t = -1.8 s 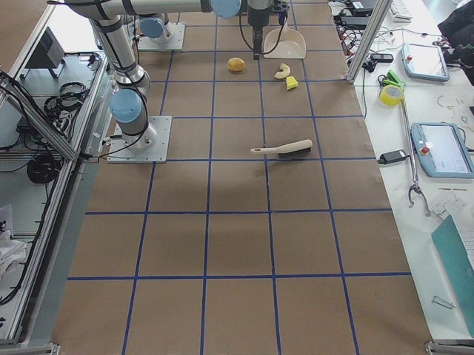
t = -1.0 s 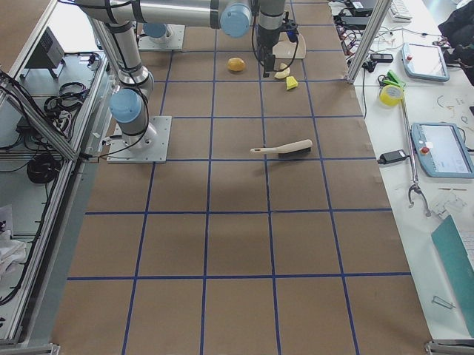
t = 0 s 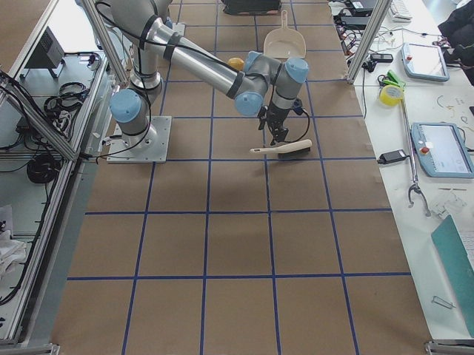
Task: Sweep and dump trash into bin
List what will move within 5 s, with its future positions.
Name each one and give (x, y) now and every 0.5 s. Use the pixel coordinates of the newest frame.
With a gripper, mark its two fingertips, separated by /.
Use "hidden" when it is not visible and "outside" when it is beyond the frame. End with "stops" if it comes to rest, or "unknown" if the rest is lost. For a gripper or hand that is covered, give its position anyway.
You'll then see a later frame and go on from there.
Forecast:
beige hand brush with black bristles: (286, 149) (286, 149) (286, 148) (285, 146) (287, 144) (287, 130) (284, 106) (278, 92) (277, 81) (277, 71) (277, 65)
pale curved food scrap: hidden hidden (283, 71) (283, 71) (283, 71) (283, 71) (283, 71) (283, 70) (282, 69) (283, 66) (286, 60)
yellow sponge piece: hidden hidden (292, 83) (292, 83) hidden hidden (292, 83) (292, 81) (293, 76) (294, 70) (296, 64)
robot's left gripper: outside outside (265, 4)/(280, 5) (275, 12)/(288, 10) (278, 19)/(293, 16) (280, 24)/(294, 21) (278, 25)/(292, 23) (281, 26)/(287, 26) stops
robot's right gripper: (260, 133)/(271, 148) (254, 144)/(264, 158) (256, 148)/(261, 157) (257, 149)/(262, 157) (260, 150)/(263, 154) (262, 131)/(263, 135) (258, 104)/(258, 107) (251, 87)/(250, 90) (252, 76)/(252, 79) (254, 67)/(254, 70) (253, 62)/(252, 65)

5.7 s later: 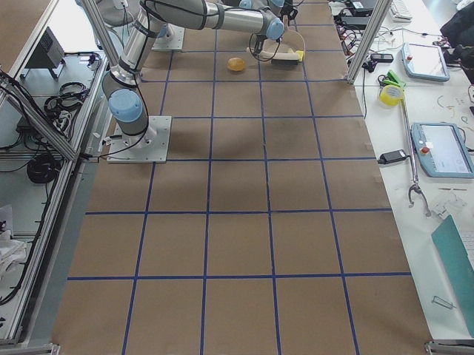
beige hand brush with black bristles: (277, 57) (277, 52) (276, 47) (259, 54) (242, 62) (228, 66) (222, 66) (220, 64) (225, 61) (230, 58) (235, 56)
beige dustpan: (284, 44) (284, 43) (283, 43) (277, 41) (270, 39) (262, 38) (252, 40) (245, 42) stops
round orange bread roll: (236, 64) (236, 64) (236, 64) (236, 64) (236, 64) (236, 64) (236, 64) (236, 64) (239, 59) (242, 55) (245, 52)
pale curved food scrap: (289, 53) hidden hidden hidden hidden (260, 39) (249, 41) (242, 44) stops
yellow sponge piece: (298, 55) (297, 52) (296, 49) (289, 47) (281, 44) (273, 43) (262, 46) (255, 49) stops
robot's left gripper: (284, 27)/(289, 27) (284, 27)/(289, 27) (284, 27)/(289, 27) (284, 26)/(289, 26) (280, 19)/(286, 19) (264, 20)/(269, 20) (250, 23)/(255, 23) (244, 25)/(250, 25) stops
robot's right gripper: (255, 52)/(255, 56) (255, 46)/(254, 50) (255, 42)/(255, 45) (251, 44)/(250, 47) (229, 49)/(229, 52) (203, 56)/(201, 59) (197, 55)/(195, 58) (196, 52)/(194, 55) (200, 51)/(198, 54) (208, 48)/(207, 50) (217, 44)/(215, 47)

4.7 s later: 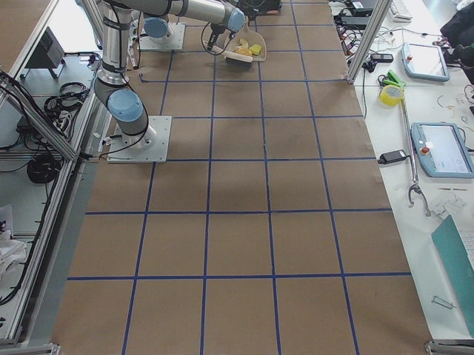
beige hand brush with black bristles: (232, 56) (237, 55) (242, 55) (249, 57) (261, 69) (269, 92) (276, 117) (282, 142) (284, 148) stops
round orange bread roll: (243, 53) (247, 51) (250, 48) (255, 46) (261, 46) hidden hidden hidden hidden hidden hidden
robot's left gripper: (244, 27)/(249, 27) (244, 27)/(249, 27) (244, 26)/(250, 26) (245, 26)/(250, 26) (254, 21)/(259, 21) (262, 6)/(267, 5) outside outside outside outside outside
robot's right gripper: (211, 46)/(210, 49) (218, 43)/(217, 46) (220, 46)/(220, 49) (226, 51)/(226, 54) (241, 70)/(241, 73) (255, 102)/(254, 106) (259, 133)/(259, 137) (256, 143)/(256, 147) (255, 145)/(256, 149) stops

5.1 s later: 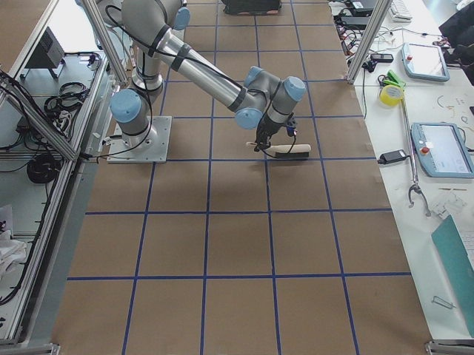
robot's right gripper: (255, 146)/(255, 151) (255, 145)/(256, 152) (258, 141)/(259, 152) (269, 110)/(270, 127) (267, 68)/(268, 85) (259, 38)/(260, 53) stops

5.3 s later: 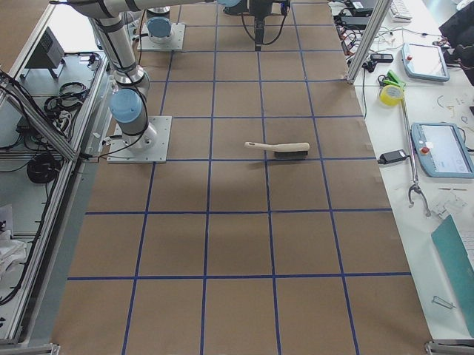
robot's left gripper: outside outside (279, 13)/(284, 13) (280, 23)/(286, 23) (283, 26)/(288, 26) (284, 26)/(289, 26) (284, 23)/(289, 24) (284, 24)/(289, 25) (284, 24)/(289, 25) (282, 21)/(292, 21) (282, 10)/(296, 10)

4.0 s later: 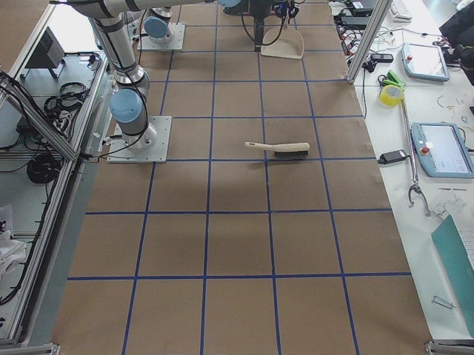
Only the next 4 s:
robot's left gripper: (284, 24)/(289, 25) (282, 21)/(292, 21) (282, 10)/(296, 10) outside outside outside outside outside outside

